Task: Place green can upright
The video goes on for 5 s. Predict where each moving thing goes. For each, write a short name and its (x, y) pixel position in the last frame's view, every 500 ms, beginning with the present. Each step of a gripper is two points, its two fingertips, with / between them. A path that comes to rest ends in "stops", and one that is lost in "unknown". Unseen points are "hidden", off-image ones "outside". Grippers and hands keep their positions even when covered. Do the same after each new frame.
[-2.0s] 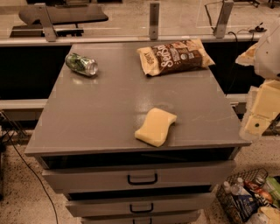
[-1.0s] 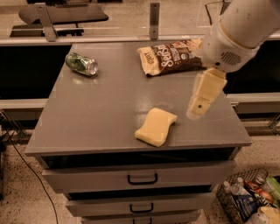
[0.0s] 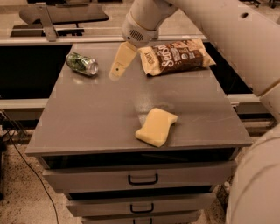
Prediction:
green soda can: (81, 64) (81, 64) (81, 64) (81, 64) (81, 64) (81, 64) (81, 64) (81, 65) (81, 67) (84, 62) (91, 53)
robot gripper: (113, 78)/(128, 40) (108, 75)/(123, 39) (86, 68)/(105, 38) (68, 66)/(90, 39) (61, 72)/(85, 46) (62, 75)/(86, 52) (65, 80)/(86, 56) (66, 80)/(85, 58) (67, 79)/(83, 60) (73, 73)/(84, 57) (80, 63)/(91, 48)

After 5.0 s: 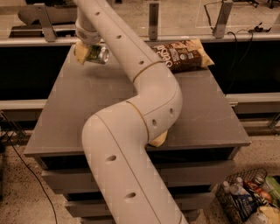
green soda can: (91, 53) (108, 34) (125, 17) (137, 9) (138, 18) (136, 20) (132, 25) (128, 31) (126, 36) (136, 44) (145, 53)
robot gripper: (80, 63)/(91, 48) (95, 42)/(105, 30) (108, 21)/(117, 12) (117, 9)/(124, 2) (118, 16)/(125, 8) (116, 17)/(123, 9) (112, 21)/(119, 14) (108, 26)/(116, 19) (107, 31)/(115, 24) (118, 41)/(125, 32) (129, 51)/(136, 40)

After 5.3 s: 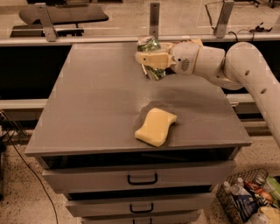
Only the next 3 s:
green soda can: (151, 58) (158, 68) (163, 74) (167, 77) (171, 81) (175, 83) (176, 84)
robot gripper: (137, 57)/(143, 45) (144, 68)/(151, 56) (150, 74)/(156, 61) (154, 78)/(161, 65) (158, 81)/(165, 68) (168, 92)/(176, 65) (178, 91)/(186, 61)

